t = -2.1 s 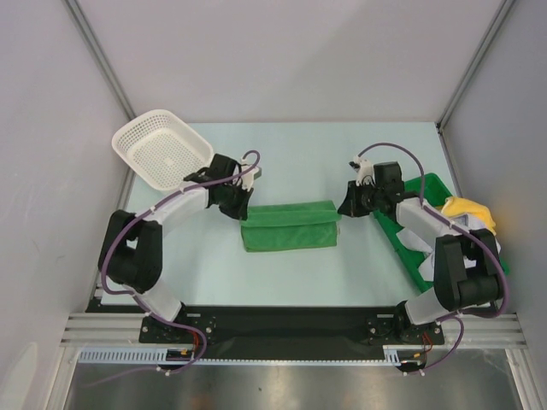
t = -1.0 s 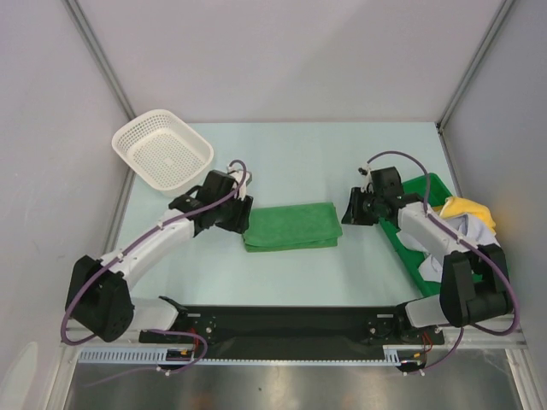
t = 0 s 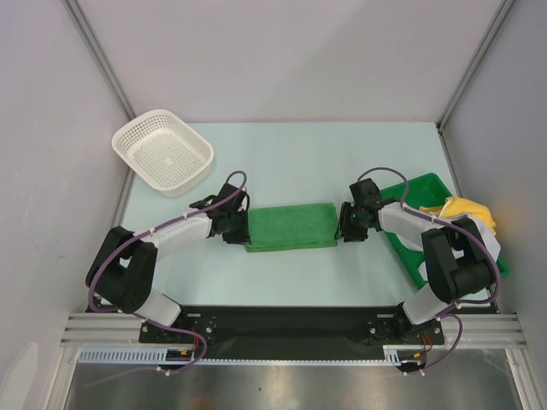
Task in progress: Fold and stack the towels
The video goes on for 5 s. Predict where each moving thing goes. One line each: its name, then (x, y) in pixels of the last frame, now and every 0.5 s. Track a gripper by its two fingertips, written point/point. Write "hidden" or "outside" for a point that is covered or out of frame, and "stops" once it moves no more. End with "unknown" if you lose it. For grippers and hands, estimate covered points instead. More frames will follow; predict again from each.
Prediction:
robot's left gripper: (247, 242)/(249, 242) (246, 243)/(247, 243) (244, 242)/(248, 242) (244, 243)/(248, 243) (241, 242)/(249, 241) (240, 241)/(251, 240) (245, 240)/(245, 240) (244, 232)/(244, 232) (238, 251)/(241, 251) (244, 221)/(256, 220) (236, 225)/(246, 223)
robot's right gripper: (336, 237)/(344, 239) (336, 233)/(344, 236) (336, 228)/(345, 231) (333, 232)/(344, 236) (337, 235)/(337, 235) (337, 235)/(337, 235) (336, 236)/(336, 236) (337, 231)/(337, 231) (339, 251)/(339, 251) (336, 227)/(339, 228) (333, 219)/(336, 219)

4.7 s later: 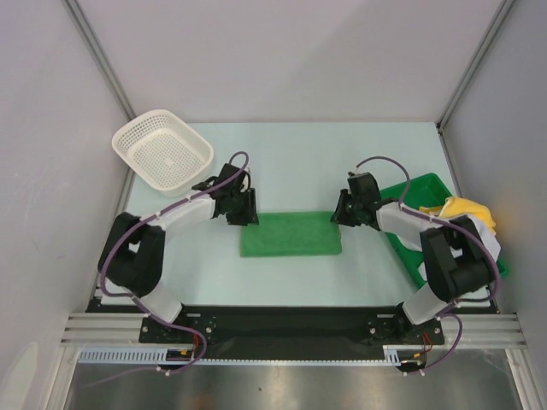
green towel: (291, 234) (291, 234) (291, 234) (291, 234) (268, 233) (215, 213) (193, 189) (179, 170) (169, 152) (168, 152) (166, 149)
robot's left gripper: (247, 223)/(257, 222) (232, 215)/(248, 213) (237, 235)/(252, 232) (250, 235)/(255, 234) (231, 227)/(231, 227) (184, 193)/(184, 193) (163, 150)/(163, 150) (151, 135)/(151, 135) (151, 124)/(151, 124) (137, 124)/(154, 128) (155, 112)/(179, 116)
robot's right gripper: (332, 219)/(335, 220) (332, 214)/(337, 215) (317, 202)/(340, 204) (317, 204)/(341, 206) (318, 204)/(342, 205) (319, 203)/(343, 205) (313, 207)/(337, 209) (312, 207)/(336, 208) (311, 201)/(335, 202) (308, 200)/(332, 201) (308, 197)/(333, 198)

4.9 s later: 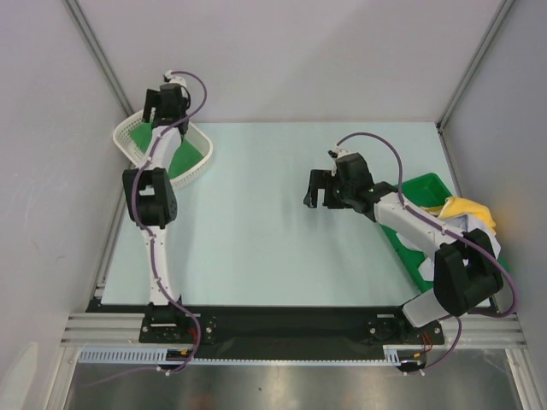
pale lavender towel: (449, 245) (449, 245) (448, 246) (446, 246) (414, 226) (333, 178) (298, 198) (274, 214) (275, 214) (289, 206) (294, 213)
robot's left gripper: (146, 115)/(169, 119) (219, 132)/(249, 138) (228, 177)/(257, 186) (229, 184)/(256, 192) (216, 182)/(245, 189) (207, 183)/(237, 187) (215, 199)/(241, 200) (234, 193)/(255, 193) (247, 214)/(251, 214) (270, 171)/(270, 171) (266, 208)/(269, 209)
robot's right gripper: (306, 201)/(331, 201) (379, 170)/(405, 183) (446, 197)/(465, 213) (467, 228)/(477, 238) (471, 165)/(471, 165) (321, 148)/(321, 148) (291, 220)/(305, 221) (297, 201)/(306, 201) (306, 221)/(308, 221) (308, 193)/(308, 193) (319, 240)/(321, 241)

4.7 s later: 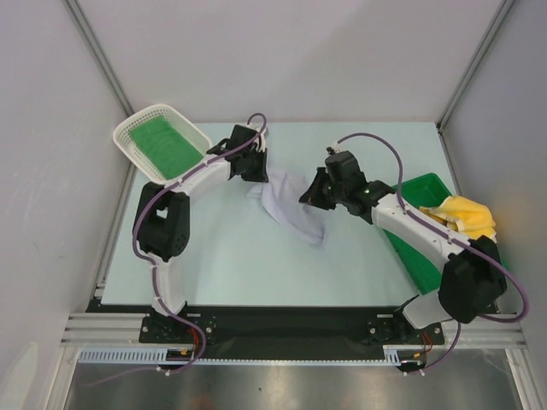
pale lavender towel: (291, 205) (295, 221) (299, 236) (302, 246) (301, 235) (306, 253) (307, 258) stops
robot's left gripper: (267, 181)/(267, 181) (283, 242)/(296, 249) (247, 228)/(264, 227) (232, 228)/(249, 224) (229, 214)/(248, 210) (253, 233)/(271, 233) (280, 231)/(292, 239) (289, 241)/(298, 251) (294, 233)/(303, 246) (300, 248)/(306, 259) (291, 250)/(291, 250)
robot's right gripper: (302, 199)/(302, 199) (332, 247)/(342, 249) (292, 193)/(307, 195) (282, 227)/(284, 226) (290, 204)/(290, 204) (310, 264)/(312, 263) (316, 262)/(317, 261) (320, 262)/(321, 262) (320, 261)/(321, 261) (319, 261)/(320, 261) (322, 248)/(332, 248)

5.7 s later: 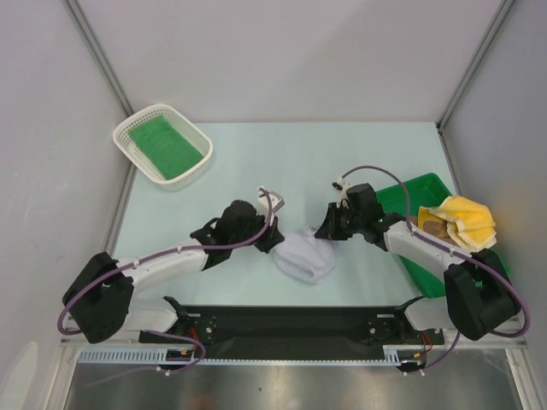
pale lavender towel: (304, 255) (308, 238) (311, 225) (310, 230) (315, 232) (315, 233) (317, 233) (321, 231) (323, 232) (324, 236) (325, 239)
robot's left gripper: (283, 237)/(283, 237) (296, 177)/(296, 177) (292, 197)/(292, 197) (301, 206)/(301, 206) (307, 217)/(307, 217) (309, 217)/(309, 217) (312, 216)/(312, 216) (295, 190)/(302, 198) (267, 203)/(278, 203) (280, 232)/(291, 232) (284, 233)/(293, 233)
robot's right gripper: (317, 234)/(317, 234) (340, 188)/(340, 188) (341, 205)/(341, 205) (329, 203)/(337, 200) (309, 212)/(313, 201) (302, 220)/(303, 213) (302, 229)/(304, 217) (316, 211)/(316, 211) (345, 225)/(345, 225) stops

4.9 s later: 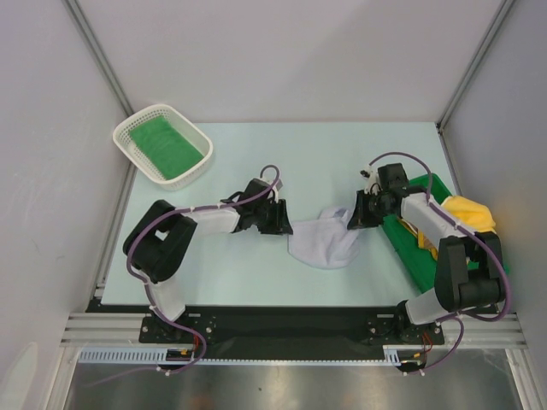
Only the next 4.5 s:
pale lavender towel: (325, 239) (325, 239) (325, 239) (325, 238) (328, 222) (323, 207) (315, 209) (307, 218) (296, 209) (294, 209)
robot's left gripper: (283, 233)/(292, 232) (289, 234)/(295, 233) (292, 235)/(293, 234) (291, 234)/(291, 234) (291, 226)/(291, 226) (280, 146)/(280, 146) (272, 190)/(272, 190) (264, 144)/(264, 144) (255, 136)/(255, 136) (265, 169)/(265, 169)
robot's right gripper: (350, 227)/(350, 227) (347, 227)/(351, 228) (345, 219)/(349, 219) (349, 219)/(351, 219) (350, 208)/(350, 208) (366, 144)/(366, 144) (370, 187)/(370, 187) (330, 129)/(330, 129) (311, 132)/(311, 132) (320, 163)/(320, 163)

